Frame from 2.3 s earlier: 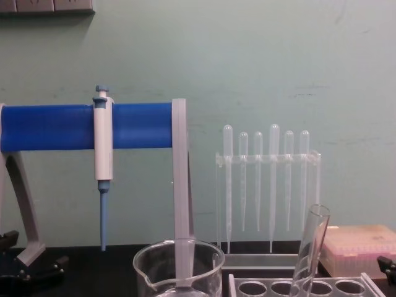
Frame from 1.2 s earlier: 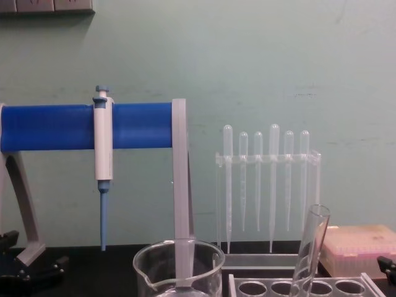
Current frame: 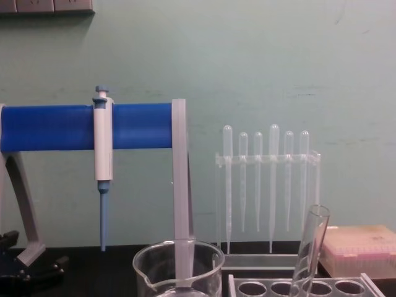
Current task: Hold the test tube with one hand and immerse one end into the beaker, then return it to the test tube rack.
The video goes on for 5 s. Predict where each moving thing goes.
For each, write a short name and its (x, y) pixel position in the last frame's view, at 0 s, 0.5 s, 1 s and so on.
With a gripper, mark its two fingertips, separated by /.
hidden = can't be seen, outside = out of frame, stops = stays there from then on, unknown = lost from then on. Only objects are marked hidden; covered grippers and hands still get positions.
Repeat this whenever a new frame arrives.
glass test tube: (301, 282) (301, 282) (301, 282) (301, 282) (301, 282) (301, 282) (301, 282) (303, 280) (308, 273) (309, 239) (311, 205)
robot's right gripper: outside outside outside/(372, 255) (311, 286)/(334, 241) (285, 275)/(311, 235) (280, 272)/(308, 234) (285, 264)/(303, 238) (294, 256)/(300, 246) (300, 243)/(306, 233) (303, 187)/(309, 179) (301, 172)/(305, 165)

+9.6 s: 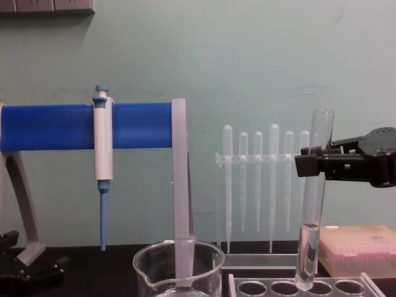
glass test tube: (314, 200) (314, 200) (314, 200) (314, 200) (314, 200) (306, 192) (267, 154) (222, 137) (198, 160) (189, 185) (189, 212)
robot's right gripper: (303, 168)/(307, 161) (303, 168)/(307, 161) (303, 168)/(307, 161) (303, 168)/(307, 161) (303, 168)/(307, 161) (296, 162)/(300, 155) (263, 124)/(267, 119) (211, 105)/(217, 100) (182, 121)/(188, 116) (174, 158)/(180, 152) (172, 188)/(178, 181)

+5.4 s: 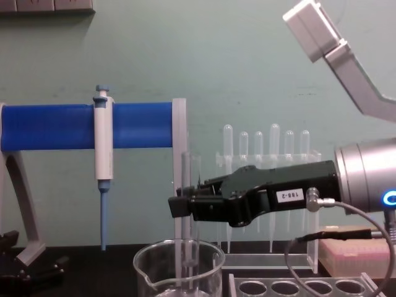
glass test tube: (189, 234) (190, 253) (191, 263) stops
robot's right gripper: (176, 207)/(182, 199) (175, 225)/(181, 217) (177, 237)/(183, 228) stops

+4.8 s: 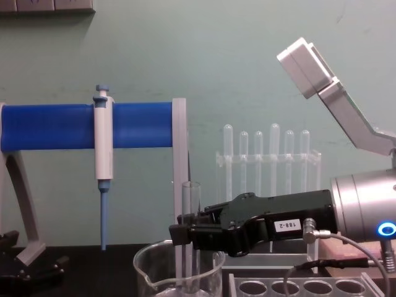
glass test tube: (191, 261) (191, 261) (191, 261) (191, 261) (191, 261) (191, 261) (191, 261) (191, 261) (191, 261) (190, 249) (189, 234)
robot's right gripper: (177, 235)/(183, 226) (177, 235)/(183, 226) (177, 235)/(183, 226) (177, 235)/(183, 226) (177, 235)/(183, 226) (177, 235)/(183, 226) (177, 235)/(183, 226) (177, 235)/(183, 226) (177, 235)/(183, 226) (177, 235)/(183, 226) (176, 217)/(181, 208)

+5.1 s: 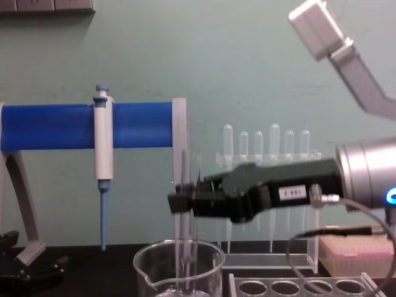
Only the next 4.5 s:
glass test tube: (189, 231) (208, 180) (254, 148) (306, 201) (313, 214) (307, 226) (300, 247) (296, 263) (296, 272) (298, 281)
robot's right gripper: (176, 205)/(181, 197) (182, 131)/(188, 125) (241, 113)/(244, 106) (301, 181)/(303, 172) (306, 184)/(309, 176) (294, 192)/(297, 183) (288, 221)/(291, 212) (283, 242)/(286, 233) (280, 243)/(286, 229) (273, 213)/(286, 181)

